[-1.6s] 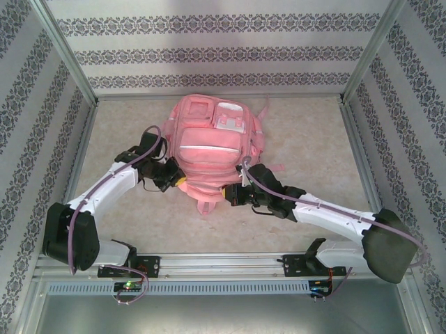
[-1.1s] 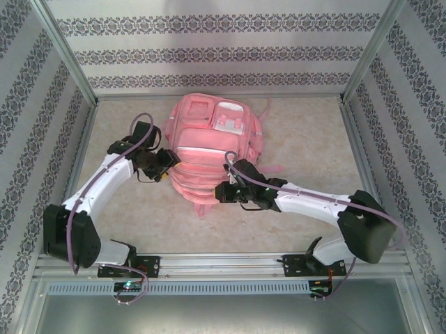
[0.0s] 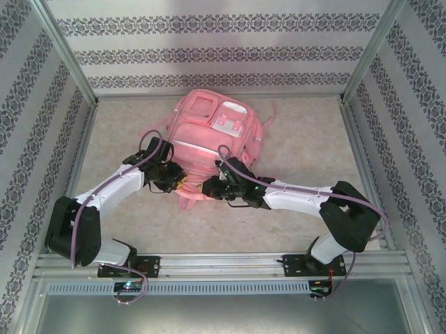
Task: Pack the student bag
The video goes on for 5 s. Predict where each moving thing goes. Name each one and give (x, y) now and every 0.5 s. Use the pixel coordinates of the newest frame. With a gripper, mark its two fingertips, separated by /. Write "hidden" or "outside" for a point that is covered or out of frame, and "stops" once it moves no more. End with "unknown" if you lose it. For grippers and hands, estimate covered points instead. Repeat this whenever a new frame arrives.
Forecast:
robot's left gripper: (182, 182)/(184, 179) (192, 179)/(193, 179) (188, 177)/(188, 177) (167, 176)/(175, 169) (183, 188)/(191, 177) (188, 187)/(191, 184) (188, 182)/(188, 182) (188, 181)/(188, 180) (190, 178)/(190, 178) (189, 175)/(189, 175) (184, 180)/(184, 179)
robot's right gripper: (202, 189)/(203, 189) (223, 188)/(224, 188) (231, 184)/(232, 184) (220, 184)/(221, 184) (213, 187)/(213, 187) (213, 187)/(214, 187) (217, 186)/(217, 186) (220, 185)/(220, 185) (222, 185)/(222, 185) (224, 178)/(224, 178) (235, 179)/(236, 179)

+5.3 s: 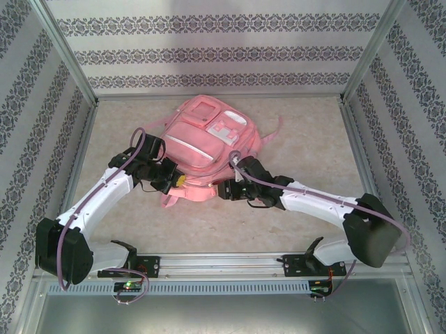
pink backpack: (208, 146) (208, 146) (208, 146) (208, 146) (208, 146) (208, 146) (208, 147) (208, 148) (210, 150) (213, 165) (225, 172)
robot's left gripper: (184, 180)/(184, 180) (184, 180)/(184, 180) (184, 180)/(184, 180) (183, 181)/(184, 180) (183, 181)/(183, 181) (183, 181)/(183, 181) (182, 181)/(182, 181) (181, 183)/(182, 182) (184, 185)/(184, 185) (221, 211)/(224, 210) (234, 220)/(245, 218)
robot's right gripper: (219, 190)/(227, 190) (212, 191)/(217, 191) (214, 193)/(224, 194) (206, 192)/(214, 193) (209, 193)/(211, 193) (211, 193)/(212, 193) (226, 189)/(227, 189) (238, 186)/(238, 186) (238, 182)/(248, 183) (276, 175)/(288, 178) (280, 179)/(302, 183)

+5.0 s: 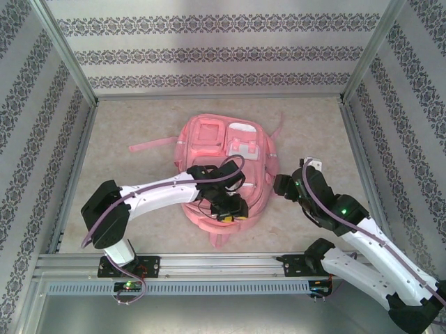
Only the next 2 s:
robot's left gripper: (234, 220)/(244, 218) (195, 160)/(219, 160) (120, 171)/(145, 168) (131, 167)/(154, 166) (131, 157)/(154, 156)
robot's right gripper: (280, 179)/(302, 183) (270, 166)/(297, 167) (268, 153)/(294, 147) (297, 163)/(320, 167) (288, 148)/(312, 149)

